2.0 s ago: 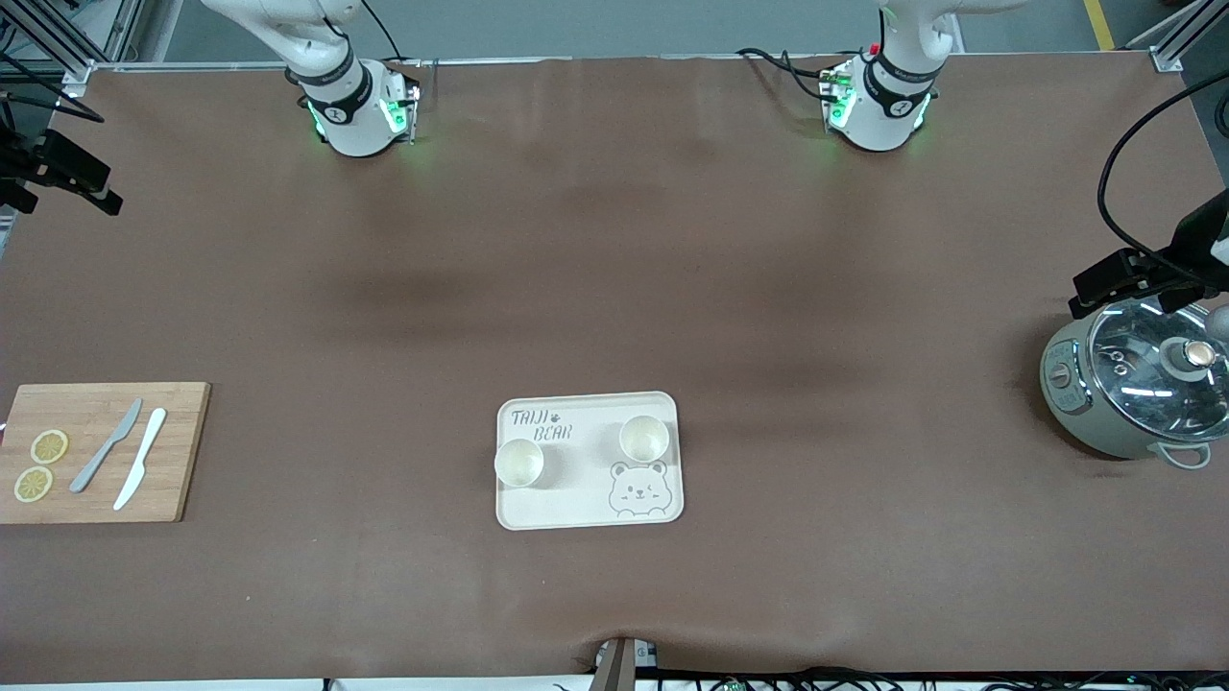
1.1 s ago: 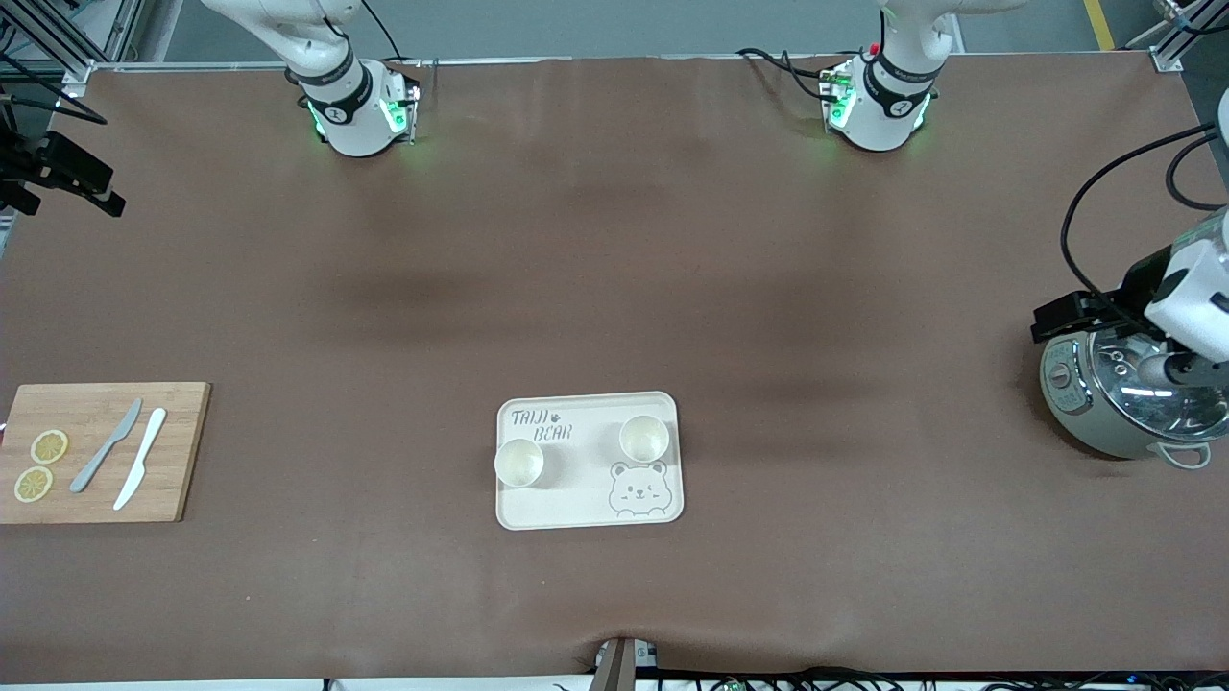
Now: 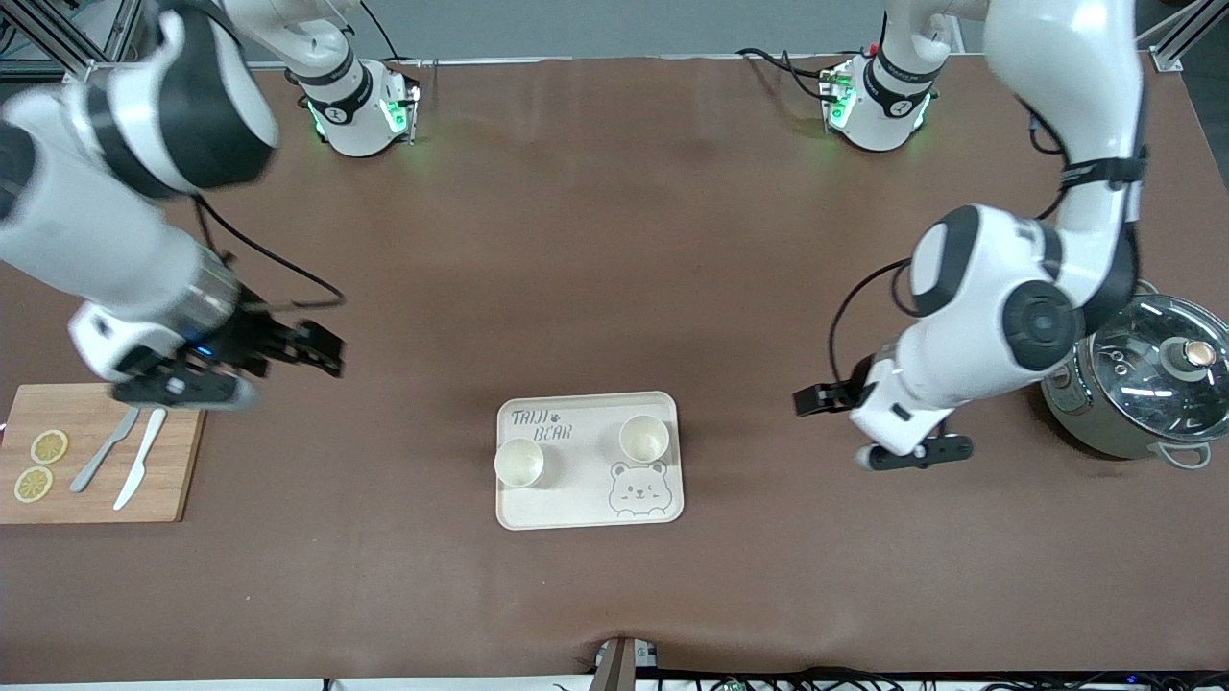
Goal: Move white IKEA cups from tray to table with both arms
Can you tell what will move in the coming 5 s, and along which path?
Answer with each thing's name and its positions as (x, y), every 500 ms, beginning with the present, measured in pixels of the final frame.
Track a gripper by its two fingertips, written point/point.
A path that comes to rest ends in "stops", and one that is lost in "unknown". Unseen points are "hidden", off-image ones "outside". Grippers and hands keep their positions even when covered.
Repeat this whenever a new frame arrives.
white cup: (519, 463) (519, 463) (519, 463) (519, 463) (519, 463) (519, 463) (519, 463) (519, 463) (512, 464) (506, 468) (447, 475)
white cup: (643, 438) (643, 438) (643, 438) (643, 438) (643, 438) (643, 438) (646, 440) (666, 451) (719, 459) (800, 469) (893, 475)
robot's left gripper: (800, 410)/(859, 403) (719, 436)/(774, 421) (666, 446)/(716, 429) (647, 439)/(697, 424) (641, 441)/(689, 425) (646, 438)/(676, 427) (660, 436)/(662, 436) (674, 452)/(675, 452) (736, 452)/(738, 451) (816, 465)/(817, 465) (912, 471)/(914, 471)
robot's right gripper: (271, 371)/(339, 370) (378, 433)/(439, 433) (427, 457)/(484, 457) (442, 465)/(496, 464) (463, 464)/(516, 462) (468, 468)/(520, 465) (470, 471)/(522, 468) (481, 473)/(513, 471) (497, 473)/(499, 473) (495, 475)/(497, 475) (436, 479)/(438, 479)

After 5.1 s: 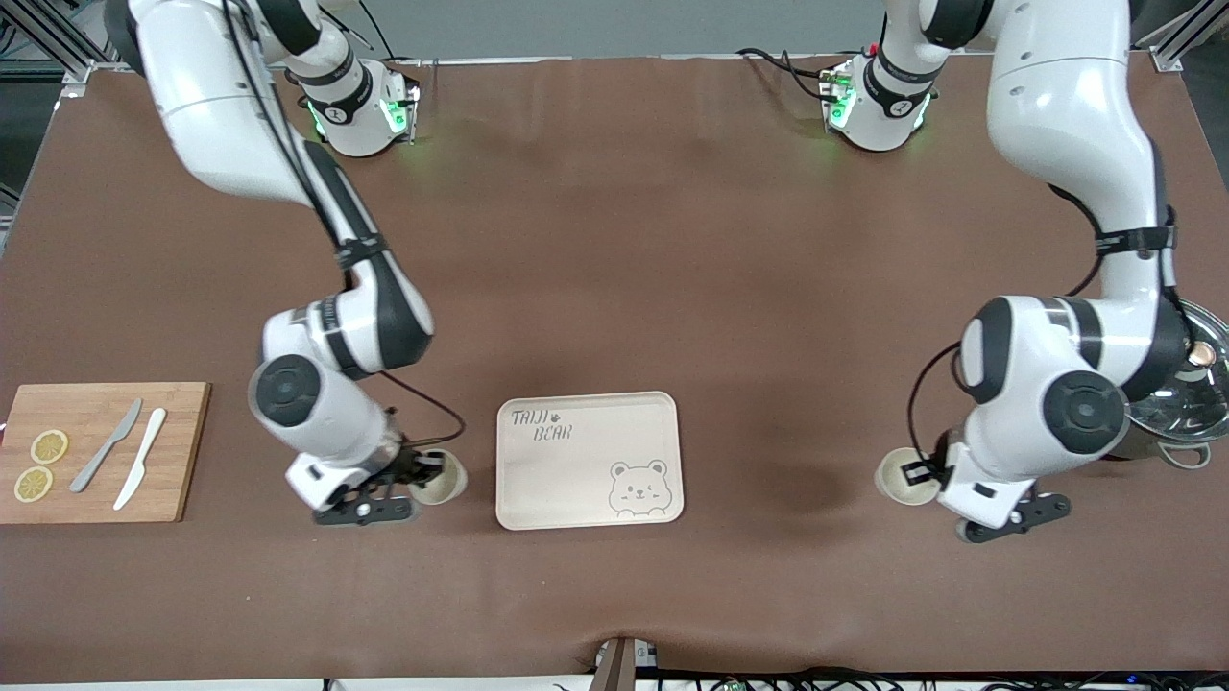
white cup: (438, 476) (340, 488) (282, 484) (288, 491) stops
white cup: (906, 476) (995, 472) (1020, 470) (1001, 468) stops
robot's left gripper: (927, 473)/(929, 472) (1017, 472)/(1019, 472) (1039, 471)/(1041, 471) (1019, 471)/(1021, 471) (1012, 469)/(1016, 468) (995, 469)/(1037, 468) (1028, 482)/(1088, 481) (1007, 464)/(1069, 460) (999, 416)/(1066, 412) (1029, 365)/(1104, 363) (1054, 331)/(1134, 329)
robot's right gripper: (418, 482)/(420, 482) (320, 498)/(323, 498) (266, 497)/(269, 496) (271, 504)/(273, 503) (280, 508)/(283, 507) (278, 511)/(291, 505) (254, 520)/(302, 497) (234, 492)/(287, 473) (161, 409)/(226, 396) (149, 358)/(215, 354) (153, 359)/(219, 356)

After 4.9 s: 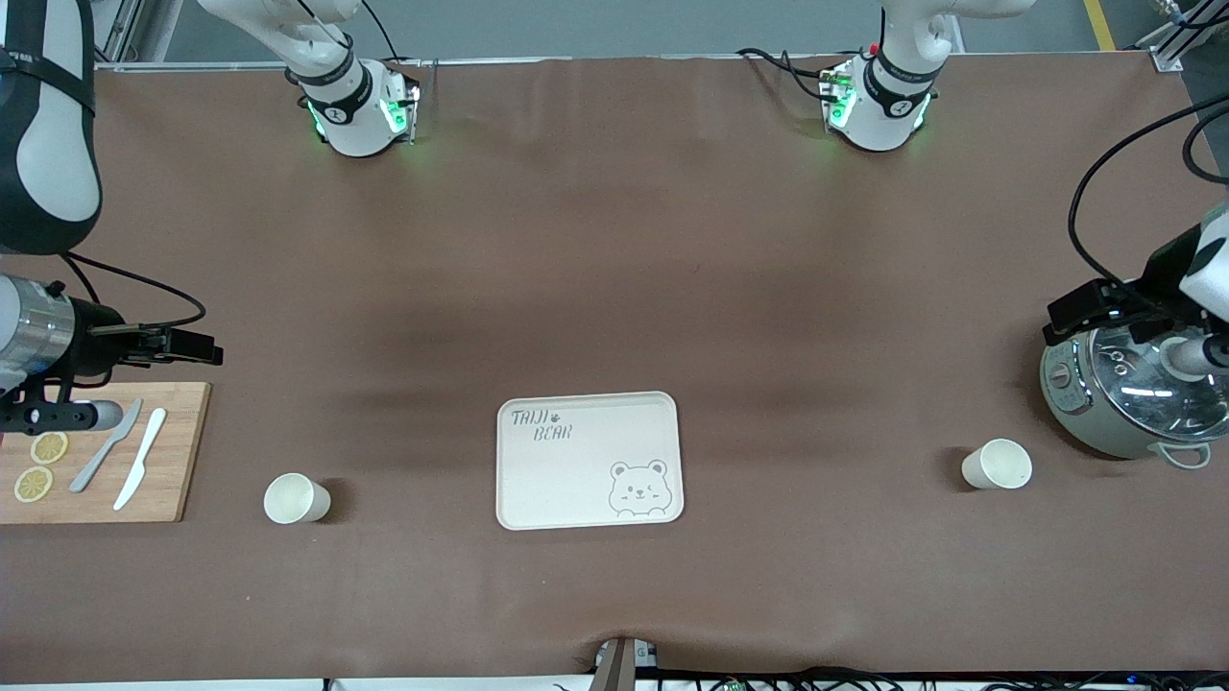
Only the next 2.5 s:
robot's left gripper: (1049, 339)/(1129, 336) (1081, 291)/(1163, 286) (1086, 271)/(1169, 265) (1089, 272)/(1171, 266) (1078, 269)/(1162, 269) (1079, 269)/(1164, 269)
robot's right gripper: (154, 360)/(220, 357) (167, 361)/(237, 356) (155, 361)/(225, 357) (80, 337)/(158, 336) (38, 298)/(117, 303) (37, 303)/(115, 307)

